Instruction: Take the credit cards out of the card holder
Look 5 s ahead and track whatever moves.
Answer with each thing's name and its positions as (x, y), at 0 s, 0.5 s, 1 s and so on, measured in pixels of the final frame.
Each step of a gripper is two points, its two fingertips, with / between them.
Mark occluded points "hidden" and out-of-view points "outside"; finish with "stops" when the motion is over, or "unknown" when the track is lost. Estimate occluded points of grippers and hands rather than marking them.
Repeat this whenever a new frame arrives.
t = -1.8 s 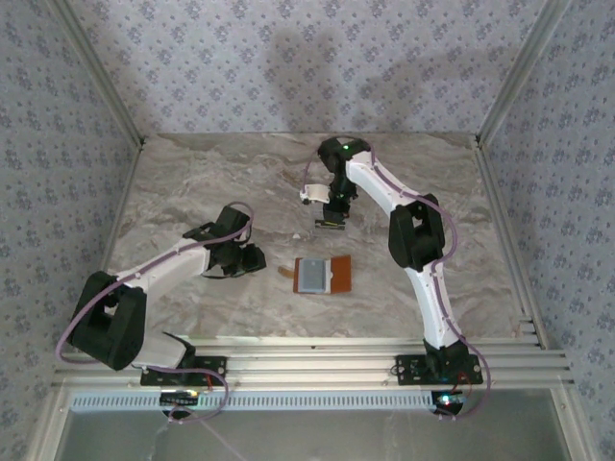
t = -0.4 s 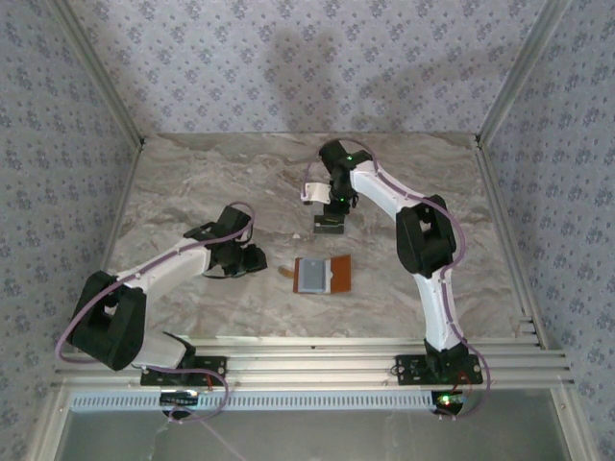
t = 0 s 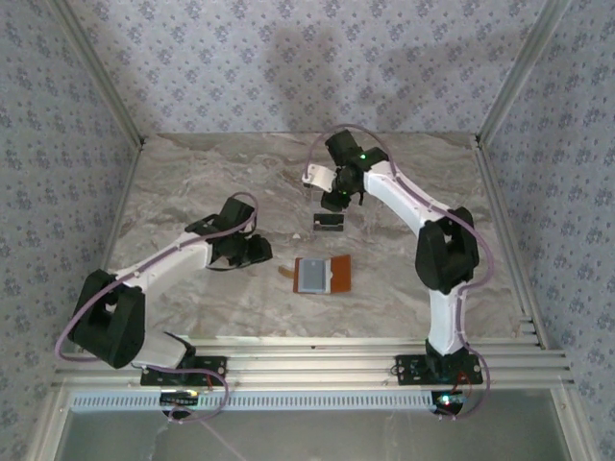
brown leather card holder: (322, 275) (322, 275) (322, 275) (322, 275) (322, 275) (323, 275) (334, 276) (335, 277) (335, 277) (330, 277) (325, 277)
black credit card: (313, 275) (313, 275) (313, 275) (313, 275) (313, 275) (313, 275) (325, 276) (326, 276) (325, 276) (321, 276) (317, 276)
robot's left gripper: (259, 258)/(268, 255) (262, 248)/(271, 245) (250, 240)/(261, 236) (247, 241)/(259, 236) (248, 241)/(259, 236) (254, 238)/(266, 234) (262, 235)/(274, 232) (281, 238)/(293, 237) (300, 252)/(313, 251) (295, 265)/(307, 264) (295, 274)/(307, 273)
robot's right gripper: (327, 205)/(330, 195) (321, 229)/(328, 226) (303, 256)/(311, 256) (295, 270)/(306, 270) (295, 273)/(308, 274) (305, 275)/(321, 275) (325, 277)/(342, 275) (344, 274)/(361, 273) (353, 281)/(365, 280) (346, 279)/(355, 279) (343, 280)/(355, 281)

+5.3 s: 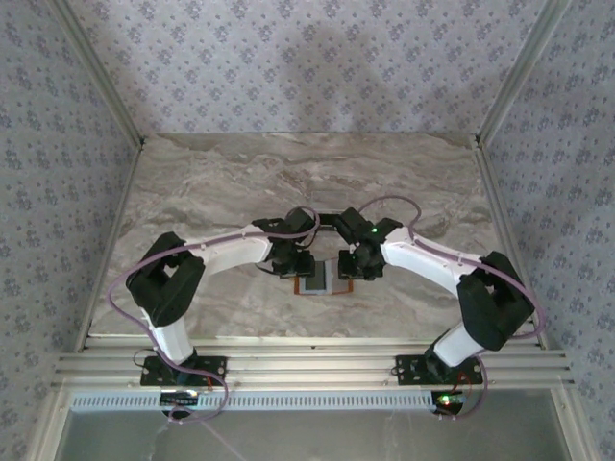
robot's right gripper: (346, 276)/(358, 276) (330, 264)/(339, 266) (323, 271)/(329, 272) (323, 274)/(328, 275) (323, 274)/(329, 275) (324, 274)/(327, 274) (329, 274)/(333, 274) (326, 270)/(333, 272) (325, 272)/(332, 273) (324, 272)/(329, 274) (325, 272)/(326, 273)

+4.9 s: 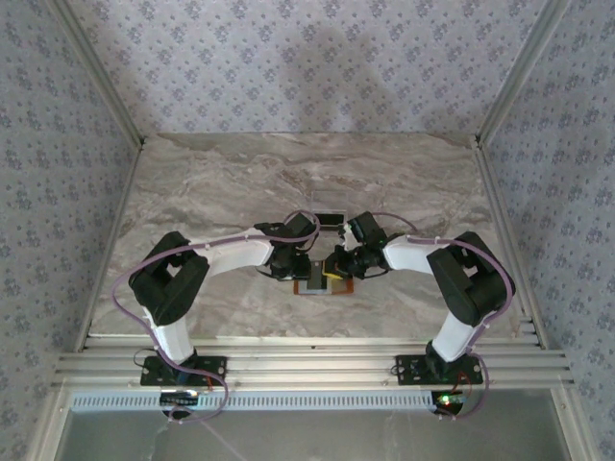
black credit card: (317, 275) (321, 275) (332, 270) (341, 265) (345, 246) (348, 226) (342, 218) (331, 216) (330, 217) stops
robot's left gripper: (294, 277)/(304, 276) (294, 277)/(304, 277) (293, 277)/(303, 277) (291, 275)/(301, 275) (284, 267)/(294, 267) (269, 263)/(279, 261) (253, 265)/(263, 262) stops
robot's right gripper: (324, 272)/(326, 273) (330, 271)/(330, 272) (340, 265)/(341, 265) (346, 263)/(347, 263) (349, 241)/(349, 241) (348, 221)/(349, 221) (337, 214)/(337, 213) (330, 209)/(330, 209) (328, 216)/(328, 216) (330, 221)/(330, 220) (328, 218)/(328, 213)

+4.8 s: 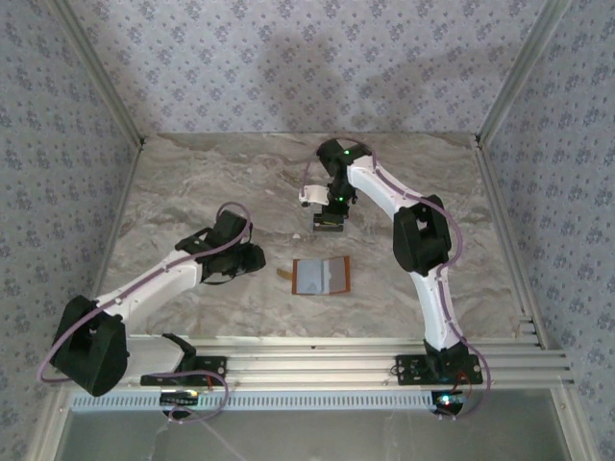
brown leather card holder: (321, 276) (321, 276) (321, 276) (321, 276) (321, 276) (321, 276) (321, 276) (321, 276) (330, 276) (338, 277) (342, 277)
robot's left gripper: (250, 264)/(260, 261) (249, 265)/(260, 262) (255, 260)/(266, 257) (263, 249)/(273, 246) (249, 243)/(259, 239) (243, 251)/(252, 247) (242, 253)/(252, 249) (243, 254)/(252, 250) (255, 245)/(265, 242) (260, 243)/(270, 240) (261, 244)/(272, 241)
robot's right gripper: (329, 221)/(329, 217) (329, 215)/(329, 209) (332, 209)/(333, 200) (339, 210)/(346, 206) (319, 245)/(325, 245) (298, 266)/(306, 267) (293, 273)/(302, 273) (299, 274)/(309, 274) (313, 275)/(325, 275) (322, 276)/(336, 275) (326, 276)/(340, 273)

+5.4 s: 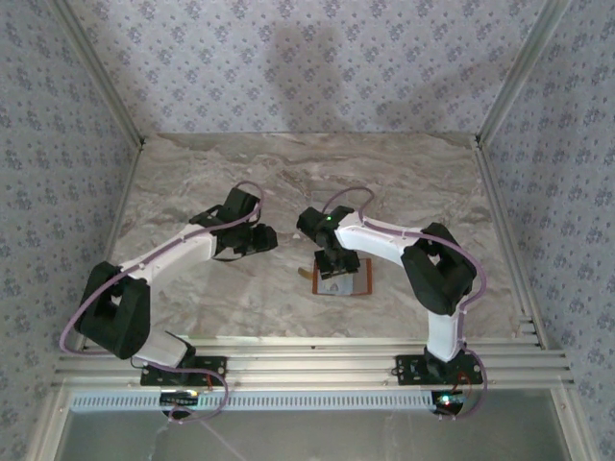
robot's left gripper: (263, 245)/(273, 243) (277, 241)/(287, 239) (307, 253)/(318, 252) (310, 262)/(321, 262) (302, 274)/(312, 274) stops
robot's right gripper: (331, 276)/(346, 272) (343, 270)/(358, 267) (360, 281)/(375, 281) (351, 280)/(362, 281) (352, 274)/(364, 275) (341, 261)/(353, 262) (323, 266)/(332, 268) (328, 274)/(335, 276) (330, 276)/(335, 277) stops

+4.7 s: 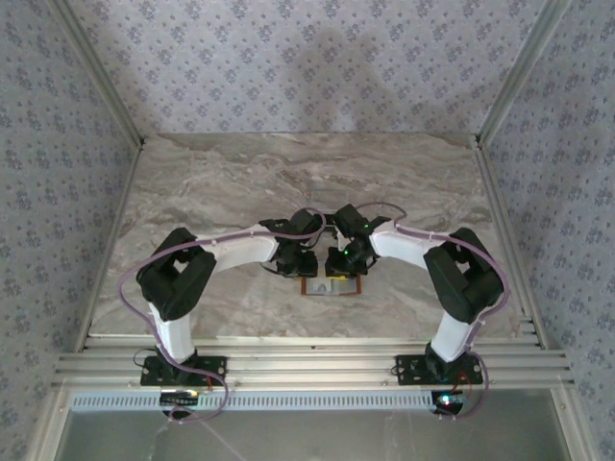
white credit card: (322, 277) (325, 277) (328, 277) (328, 277) (328, 277) (329, 277) (336, 276) (346, 269) (351, 246) (350, 219) (338, 206)
robot's left gripper: (301, 274)/(311, 274) (298, 274)/(308, 274) (297, 273)/(307, 273) (299, 273)/(310, 274) (300, 273)/(310, 274) (299, 273)/(309, 274) (299, 273)/(309, 274) (298, 271)/(308, 272) (281, 257)/(291, 257) (263, 264)/(273, 262) (260, 268)/(270, 266)
robot's right gripper: (330, 276)/(335, 277) (336, 277)/(338, 277) (335, 268)/(341, 269) (334, 270)/(340, 273) (332, 271)/(337, 274) (333, 271)/(334, 272) (343, 270)/(343, 271) (352, 265)/(352, 265) (353, 243)/(353, 242) (351, 214)/(351, 214) (337, 200)/(337, 200)

